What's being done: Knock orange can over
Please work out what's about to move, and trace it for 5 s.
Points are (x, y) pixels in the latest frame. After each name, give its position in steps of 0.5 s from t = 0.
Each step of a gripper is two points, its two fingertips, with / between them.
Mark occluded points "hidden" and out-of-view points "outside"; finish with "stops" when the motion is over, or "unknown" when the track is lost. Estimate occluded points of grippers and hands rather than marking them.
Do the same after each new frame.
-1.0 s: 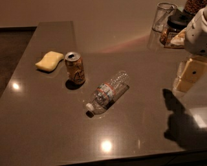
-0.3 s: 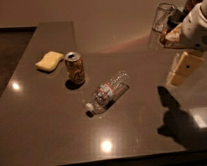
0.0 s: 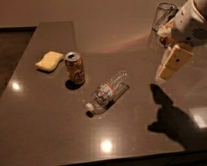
orange soda can: (75, 68) (75, 68) (75, 68) (75, 68) (75, 68) (75, 68) (75, 68) (78, 63) (81, 57) (87, 57) (92, 59)
robot gripper: (158, 81)/(158, 33) (127, 73)/(136, 29) (97, 68)/(116, 28) (76, 72)/(98, 35) (68, 74)/(89, 42) (67, 74)/(86, 47) (65, 75)/(82, 53) (69, 66)/(78, 56) (73, 60)/(81, 51) (80, 61)/(86, 51) (86, 64)/(90, 53)

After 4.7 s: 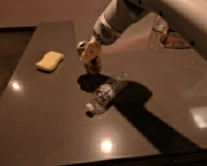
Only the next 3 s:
orange soda can: (90, 58) (93, 60) (95, 62) (96, 62) (94, 59) (87, 60) (69, 63)
robot gripper: (83, 62)/(88, 51) (87, 65)/(91, 54) (91, 67)/(94, 56) (92, 67)/(95, 56) (91, 65)/(93, 54) (89, 67)/(90, 52) (88, 73)/(88, 46)

